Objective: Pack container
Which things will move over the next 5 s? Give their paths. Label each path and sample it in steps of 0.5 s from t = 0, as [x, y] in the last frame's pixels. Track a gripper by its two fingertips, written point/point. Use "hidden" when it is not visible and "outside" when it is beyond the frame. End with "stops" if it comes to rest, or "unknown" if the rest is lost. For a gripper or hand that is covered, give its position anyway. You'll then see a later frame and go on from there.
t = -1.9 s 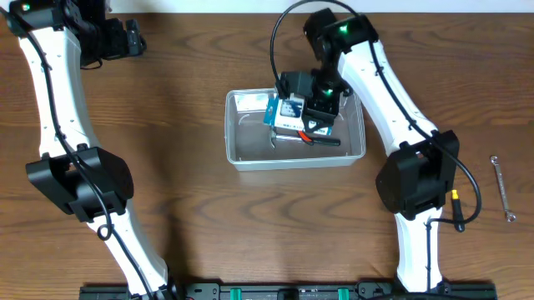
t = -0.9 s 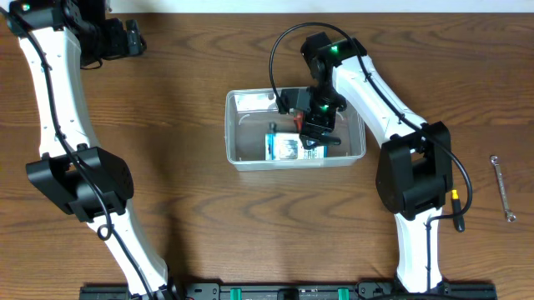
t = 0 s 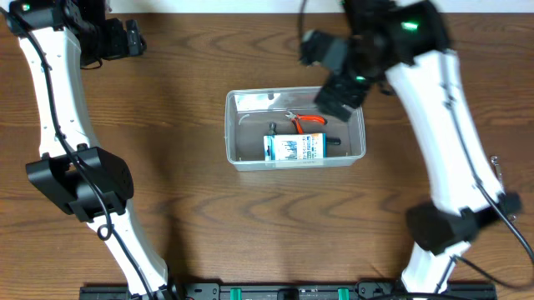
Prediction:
robot's right gripper: [323, 112]/[346, 72] [391, 104]/[444, 77] [441, 192]/[507, 188] [454, 178]/[527, 177] [474, 201]/outside [443, 188]/[506, 196] [411, 169]/[462, 174] [426, 173]/[477, 181] [444, 179]/[492, 184] [458, 185]/[508, 188] [464, 198]/[514, 200]

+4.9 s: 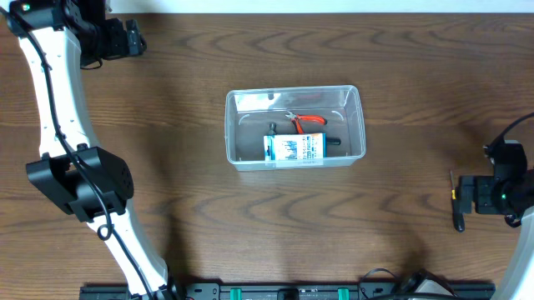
robot's right gripper: [460, 194]/[510, 196] [465, 195]/[514, 198] [457, 191]/[501, 187] [453, 189]/[495, 185] [444, 196]/[484, 192] [452, 205]/[495, 201] [448, 205]/[488, 201] [441, 208]/[480, 204] [442, 211]/[482, 208] stops

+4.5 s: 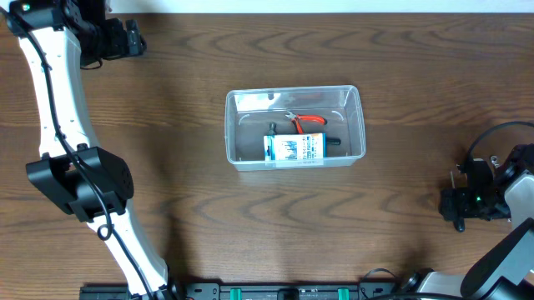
black and yellow screwdriver: [456, 203] [456, 203] [456, 203] [456, 203] [456, 203] [456, 203] [460, 194] [457, 161] [412, 66] [333, 85] [304, 104]
robot's right gripper: [443, 210]/[484, 209] [441, 209]/[482, 209] [438, 210]/[477, 208] [437, 208]/[477, 207] [444, 203]/[469, 204] [450, 203]/[463, 204] [455, 205]/[457, 205] [473, 166]/[476, 166] [391, 72]/[393, 70] [334, 91]/[334, 88] [304, 110]/[304, 107]

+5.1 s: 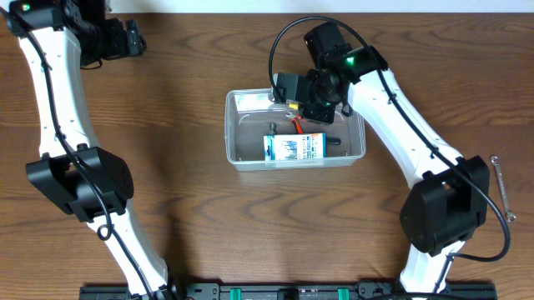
black and yellow screwdriver: [299, 107] [298, 112] [297, 119] [291, 121] [284, 112] stops
robot's right gripper: [303, 112]/[303, 110] [302, 117]/[302, 115] [301, 124]/[302, 121] [300, 144]/[304, 114] [303, 125]/[313, 87] [400, 125]/[445, 91] [480, 134]/outside [483, 150]/outside [516, 155]/outside [508, 164]/outside [512, 164]/outside

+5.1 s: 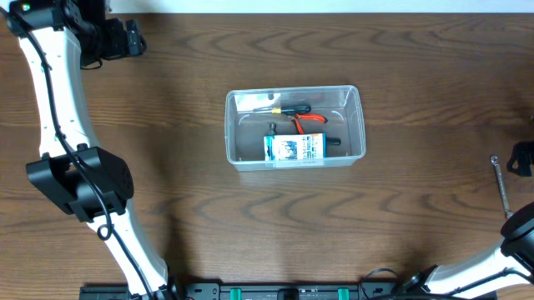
silver wrench: [502, 188] [502, 188] [502, 188] [502, 188] [502, 188] [502, 188] [502, 188] [500, 188] [498, 188] [489, 152] [477, 106]
robot's right gripper: [514, 167]/outside [501, 182]/outside [492, 195]/[532, 193] [487, 186]/[528, 181] [484, 180]/[522, 175] [490, 185]/[529, 182] [492, 185]/[527, 182] [499, 184]/[517, 183] [499, 178]/[500, 178] [498, 174]/[499, 174] [467, 92]/[468, 91]

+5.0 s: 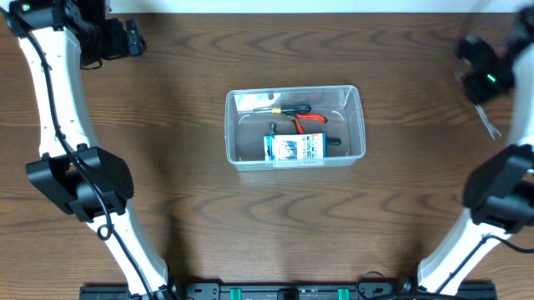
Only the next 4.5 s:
silver wrench: [477, 106] [344, 91] [315, 111] [314, 119] stops
robot's right gripper: [467, 92]/[468, 91] [329, 90]/[329, 89] [303, 112]/[303, 111] [301, 123]/[301, 122] [298, 136]/[296, 99] [299, 108]/[310, 67] [421, 74]/[483, 50] [468, 113]/outside [464, 125]/outside [431, 152]/[490, 157]

